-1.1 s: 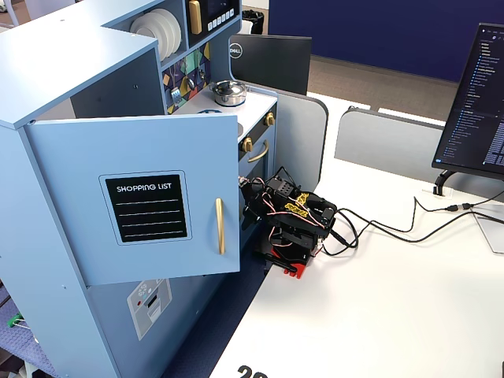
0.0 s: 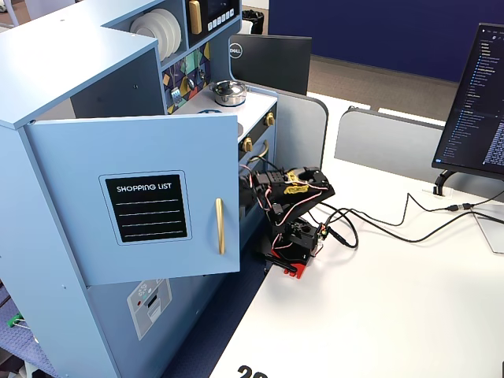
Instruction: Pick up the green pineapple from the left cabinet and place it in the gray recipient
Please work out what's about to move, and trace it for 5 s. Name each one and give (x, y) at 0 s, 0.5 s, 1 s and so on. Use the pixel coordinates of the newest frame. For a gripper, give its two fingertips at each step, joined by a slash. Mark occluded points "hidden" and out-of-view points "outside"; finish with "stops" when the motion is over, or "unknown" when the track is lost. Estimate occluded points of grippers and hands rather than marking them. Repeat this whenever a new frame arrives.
green toy pineapple: hidden hidden hidden hidden hidden hidden (208, 119) (183, 123) hidden hidden hidden
black robot gripper: (216, 214)/(225, 222) (200, 208)/(210, 221) (184, 202)/(194, 220) (171, 197)/(179, 214) (172, 191)/(175, 202) (196, 172)/(197, 183) (208, 129)/(203, 139) (186, 121)/(181, 132) (191, 126)/(189, 145) (215, 188)/(219, 200) (229, 227)/(233, 230)

